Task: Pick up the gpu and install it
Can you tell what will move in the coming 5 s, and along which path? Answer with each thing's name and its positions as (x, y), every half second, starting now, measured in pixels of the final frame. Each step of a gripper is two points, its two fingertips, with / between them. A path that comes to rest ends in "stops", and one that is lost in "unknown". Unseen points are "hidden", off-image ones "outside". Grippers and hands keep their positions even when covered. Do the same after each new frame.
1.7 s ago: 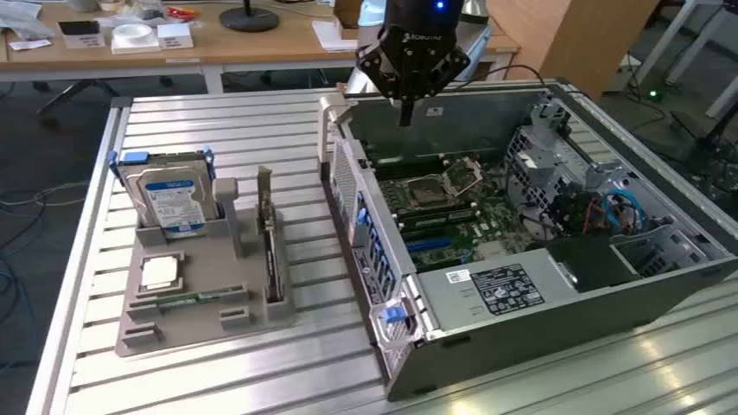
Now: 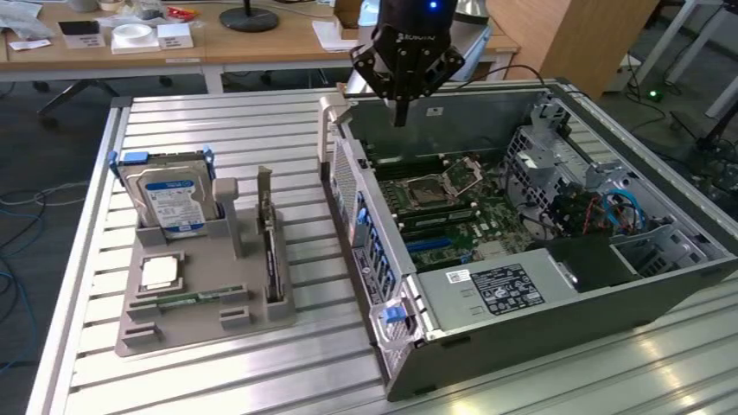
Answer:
gripper: (396, 121)/(396, 121) (391, 122)/(390, 122) (385, 122)/(385, 122) (380, 123)/(379, 123) (372, 123)/(372, 123) (363, 124)/(363, 124) (353, 125)/(352, 125) (341, 126)/(341, 126) (329, 127)/(329, 127) (317, 128)/(317, 128) (304, 129)/(304, 129)

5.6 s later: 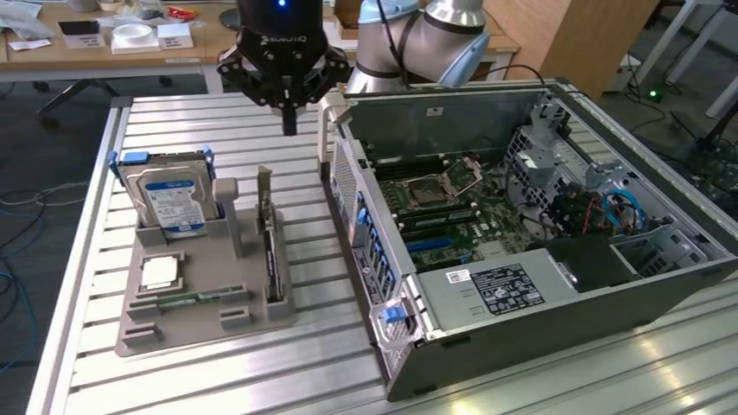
gripper: (290, 130)/(289, 130) (277, 131)/(277, 131) (271, 132)/(270, 132) (263, 133)/(262, 133) (253, 134)/(253, 134) (253, 134)/(252, 134) (253, 136)/(253, 136) (254, 141)/(253, 141) (255, 147)/(254, 147) (256, 152)/(255, 152) (256, 157)/(255, 157)

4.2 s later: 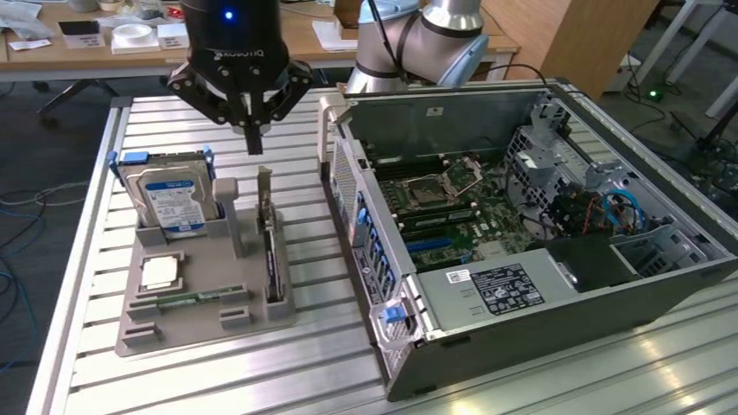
gripper: (255, 149)/(254, 149) (256, 155)/(255, 155) (256, 158)/(255, 158) (256, 158)/(255, 158) (256, 158)/(255, 158) (257, 158)/(255, 158) (268, 157)/(243, 159) (271, 157)/(240, 159) (272, 161)/(240, 163) (272, 168)/(241, 170) (271, 174)/(241, 176)

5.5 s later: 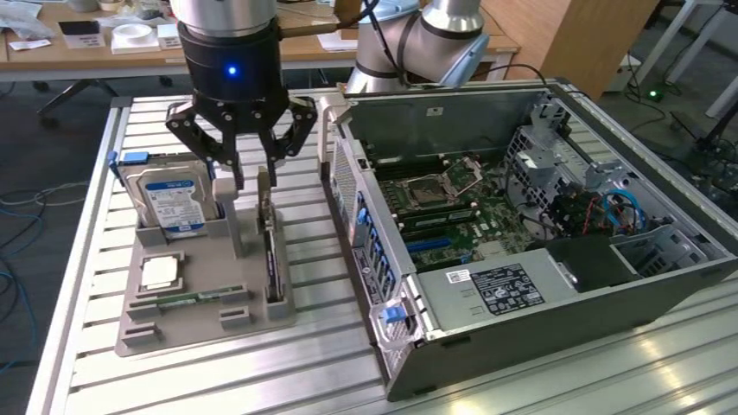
gripper: (271, 180)/(241, 182) (271, 186)/(242, 188) (271, 191)/(242, 193) (272, 196)/(243, 198) (272, 199)/(244, 201) (272, 200)/(244, 203) (272, 200)/(244, 203) (272, 201)/(244, 203) (272, 203)/(244, 206) (273, 208)/(245, 211) (273, 213)/(246, 216)

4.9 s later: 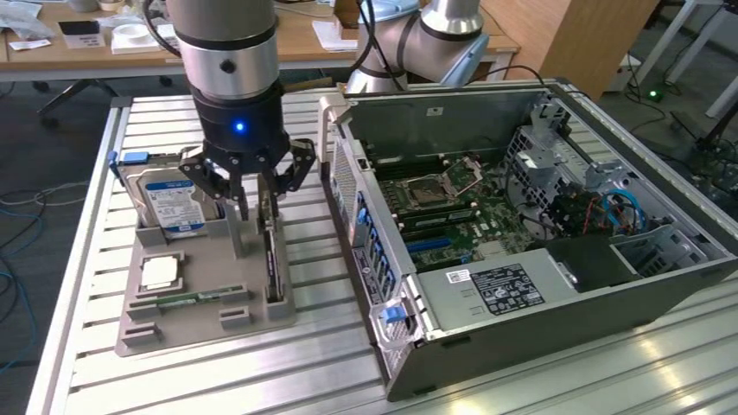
gripper: (273, 212)/(246, 215) (274, 217)/(247, 220) (274, 222)/(248, 225) (274, 225)/(248, 228) (275, 228)/(249, 231) (276, 229)/(250, 231) (277, 230)/(251, 233) (277, 234)/(252, 237) (278, 238)/(252, 241) stops

